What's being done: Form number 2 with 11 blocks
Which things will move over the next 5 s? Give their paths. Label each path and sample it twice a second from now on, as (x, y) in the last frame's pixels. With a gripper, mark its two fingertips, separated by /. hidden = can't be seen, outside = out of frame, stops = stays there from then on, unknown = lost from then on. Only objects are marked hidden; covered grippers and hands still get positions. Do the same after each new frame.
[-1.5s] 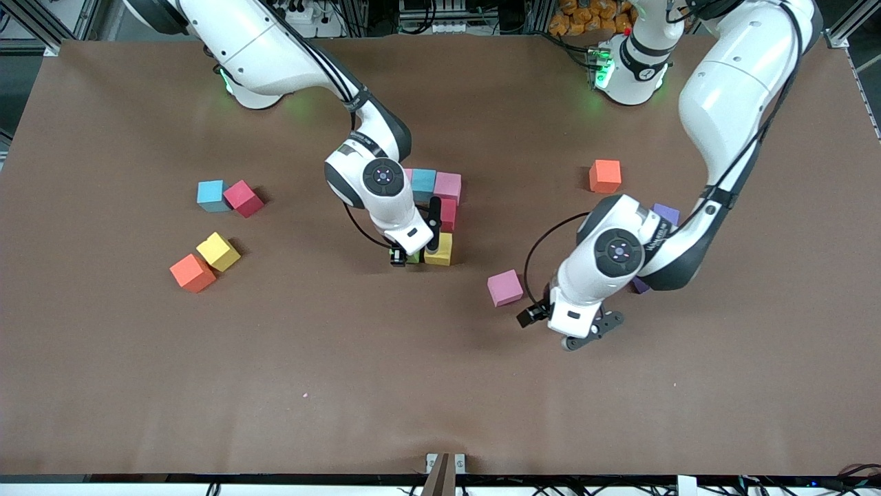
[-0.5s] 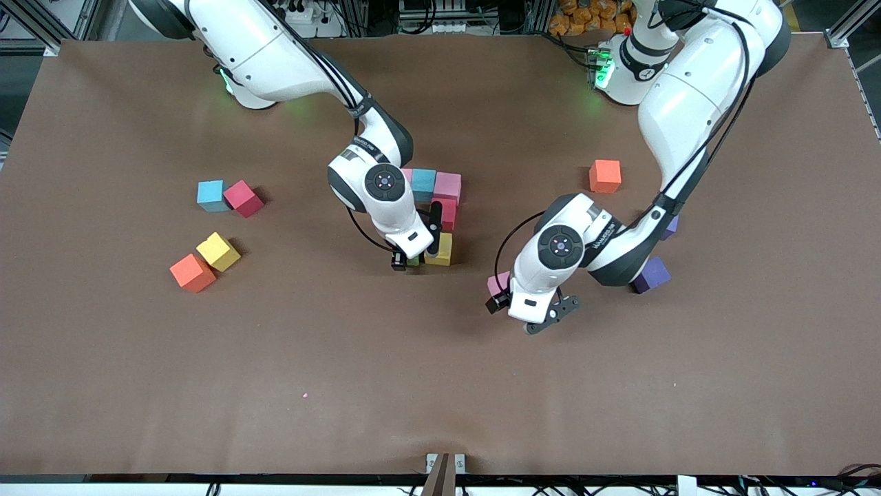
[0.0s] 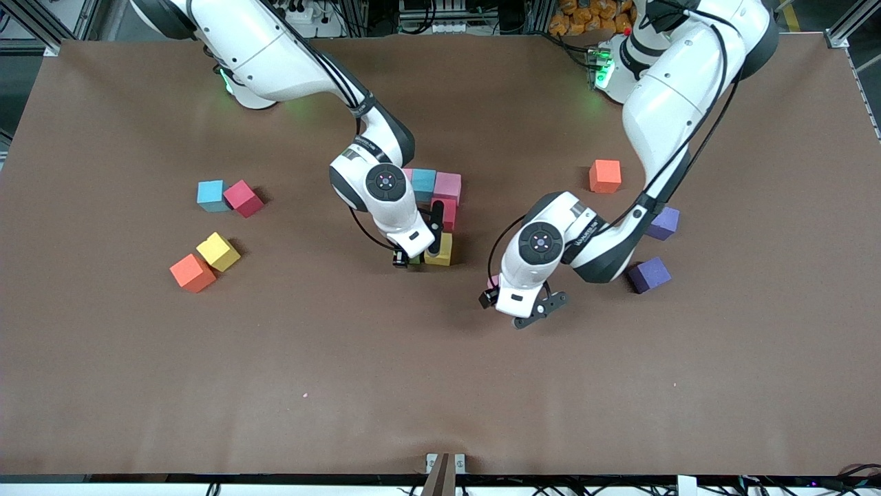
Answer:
pink block: (505, 288) (506, 292) (506, 296) (493, 289) (466, 272) (430, 255) (397, 240) (391, 239) (384, 238) stops
robot's left gripper: (491, 303)/(522, 285) (490, 299)/(517, 284) (496, 303)/(516, 291) (499, 304)/(517, 288) (462, 276)/(476, 257) (420, 252)/(429, 230) (402, 249)/(405, 226) (391, 249)/(393, 226) (387, 247)/(389, 225) stops
robot's right gripper: (405, 261)/(408, 239) (408, 259)/(411, 237) (404, 262)/(408, 229) (384, 252)/(391, 217) (284, 279)/(306, 244) (199, 290)/(230, 262) (178, 277)/(209, 253) (180, 292)/(202, 260) (182, 293)/(181, 257) (192, 293)/(176, 263) (192, 283)/(176, 253)

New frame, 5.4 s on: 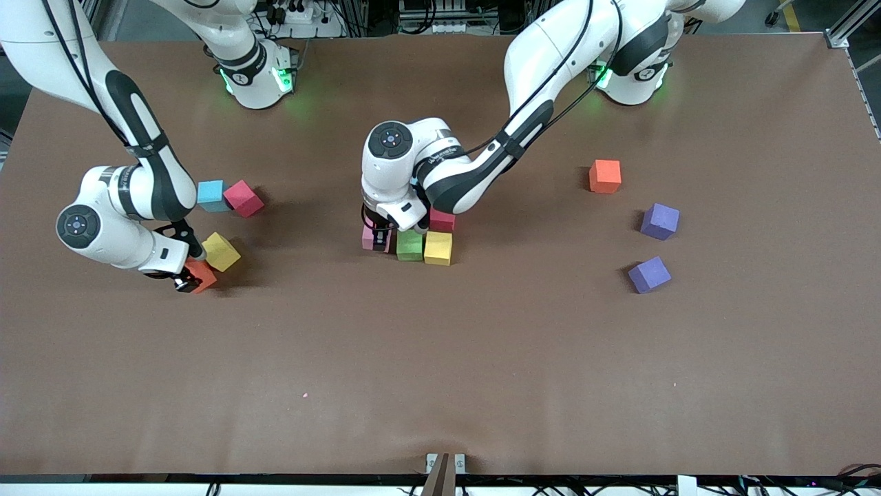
orange block: (197, 276) (201, 280) (206, 289) (229, 288) (254, 286) (284, 282) (320, 276) (354, 270) (371, 272) (388, 273) (388, 271)
robot's left gripper: (378, 245)/(379, 224) (386, 255)/(387, 233) (387, 254)/(387, 233) (388, 253)/(389, 232) (389, 254)/(390, 233) (386, 259)/(387, 227) (397, 263)/(397, 228) (478, 300)/(474, 260) (547, 287)/(546, 248) (618, 289)/(627, 253) (625, 279)/(651, 253)
robot's right gripper: (197, 282)/(185, 261) (201, 284)/(191, 268) (201, 295)/(195, 277) (224, 296)/(224, 275) (242, 293)/(249, 273) (271, 290)/(284, 271) (283, 292)/(300, 278) (344, 268)/(364, 264) (367, 272)/(388, 273) (377, 270)/(397, 271) (377, 268)/(397, 270)

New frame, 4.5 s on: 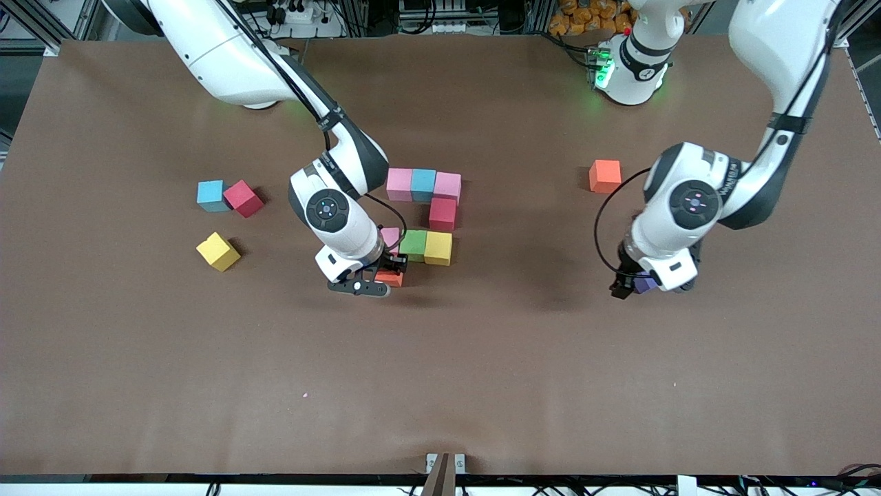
purple block: (650, 274) (650, 274) (650, 274) (650, 274) (650, 274) (650, 275) (652, 278) (657, 284) (661, 288) stops
robot's left gripper: (615, 289)/(624, 252) (626, 280)/(651, 253) (640, 276)/(670, 255) (637, 286)/(665, 266) (640, 285)/(668, 266) (635, 282)/(663, 265) (640, 282)/(658, 272) (648, 292)/(665, 280) (650, 295)/(665, 283) stops
robot's right gripper: (377, 270)/(397, 271) (377, 268)/(397, 270) (377, 268)/(397, 269) (377, 268)/(397, 269) (377, 268)/(397, 269) (366, 272)/(399, 273) (320, 273)/(360, 271) (263, 280)/(301, 270) (212, 272)/(246, 255) (203, 273)/(233, 250) (202, 262)/(229, 239)

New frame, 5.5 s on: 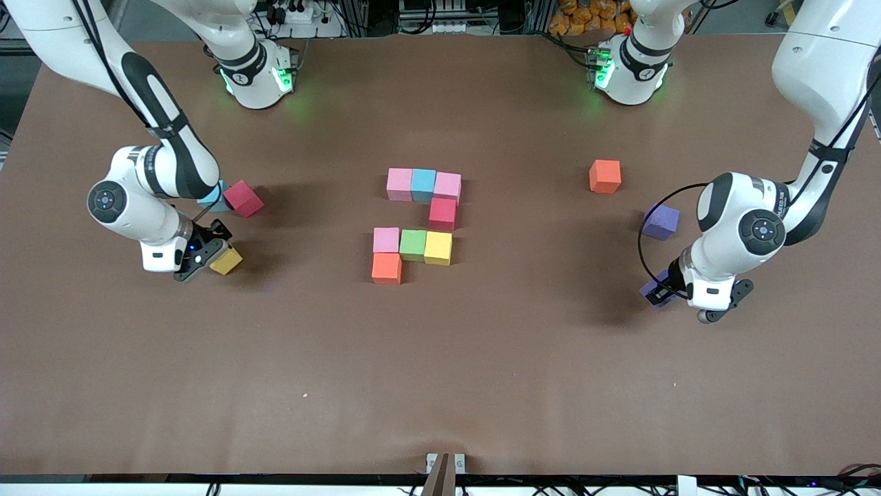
yellow block: (223, 256) (248, 283) (313, 295) (361, 306) (374, 311) (381, 303) (383, 298) stops
purple block: (662, 289) (662, 289) (662, 289) (662, 289) (659, 291) (645, 299) (614, 309) (572, 314) (528, 311) (511, 315) (484, 315)
robot's left gripper: (652, 298)/(667, 285) (652, 298)/(667, 285) (653, 299)/(668, 286) (653, 299)/(668, 286) (654, 300)/(669, 286) (646, 307)/(660, 293) (613, 321)/(625, 304) (563, 326)/(572, 306) (525, 318)/(530, 298) (514, 328)/(514, 306) (479, 327)/(479, 306)
robot's right gripper: (211, 262)/(228, 247) (233, 286)/(253, 271) (304, 307)/(327, 297) (352, 299)/(376, 295) (366, 308)/(388, 305) (371, 299)/(393, 296) (373, 295)/(393, 295) (374, 293)/(394, 293) (368, 291)/(400, 293) (360, 297)/(397, 300) (281, 293)/(325, 294)

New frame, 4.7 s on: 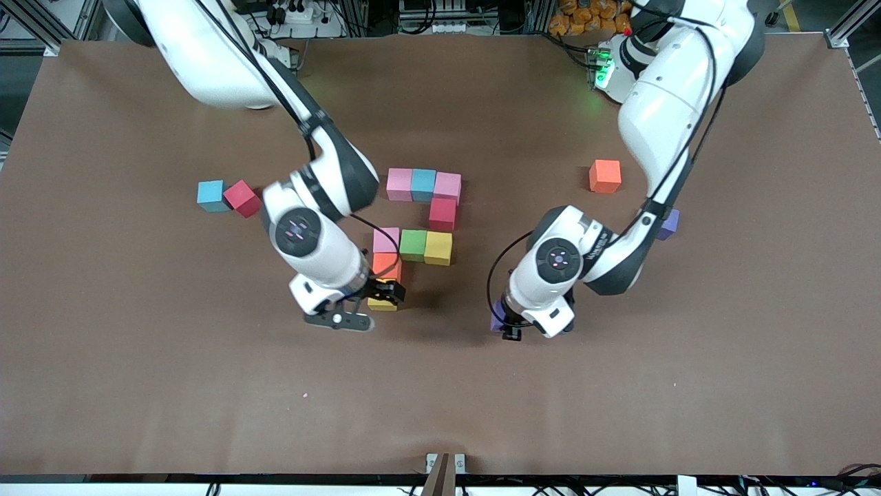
purple block: (505, 317) (474, 314) (447, 310) (432, 307) (423, 302) (418, 298) stops
robot's left gripper: (504, 330)/(505, 308) (469, 326)/(470, 305) (444, 321)/(445, 301) (431, 321)/(432, 301) (420, 313)/(421, 294) (414, 307)/(416, 288) (412, 309)/(414, 287) (406, 306)/(409, 281) (406, 312)/(409, 280) (404, 311)/(406, 277) (435, 315)/(434, 277)
robot's right gripper: (355, 296)/(394, 301) (229, 285)/(274, 285) (101, 217)/(154, 219) (54, 204)/(107, 206) (35, 196)/(92, 197) (40, 188)/(97, 189) (30, 185)/(87, 187) (37, 193)/(93, 195) (38, 193)/(94, 195) (41, 195)/(96, 197) (46, 200)/(100, 202)

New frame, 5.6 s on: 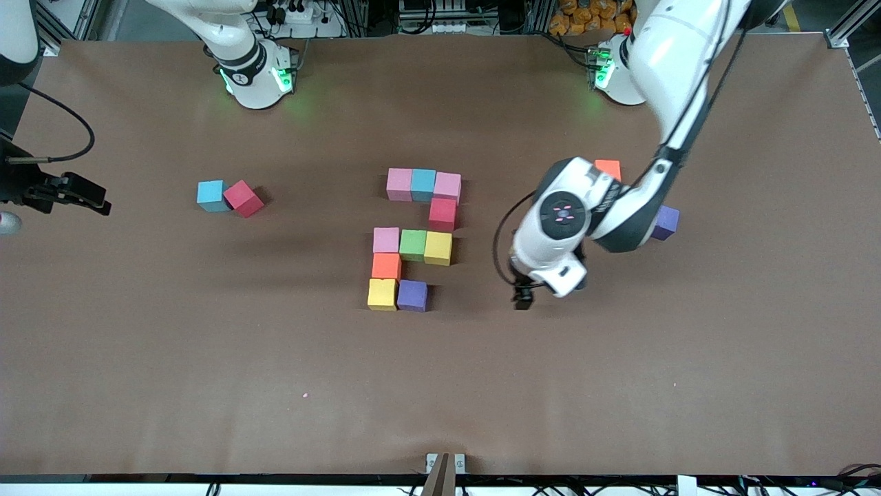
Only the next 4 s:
purple block: (659, 222) (659, 222) (659, 222) (659, 222) (659, 222) (659, 222) (654, 231) (647, 243) (588, 272)
robot's left gripper: (513, 300)/(511, 262) (592, 278)/(592, 240) (642, 246)/(647, 211) (665, 239)/(672, 206) (657, 237)/(664, 205) (662, 238)/(669, 207) (659, 235)/(664, 213) (655, 252)/(660, 232) (592, 285)/(596, 263)
robot's right gripper: (54, 208)/(107, 210) (59, 214)/(112, 216) (52, 214)/(106, 215) (49, 212)/(105, 214) (62, 224)/(118, 224) (33, 214)/(87, 218) (25, 213)/(79, 218) stops

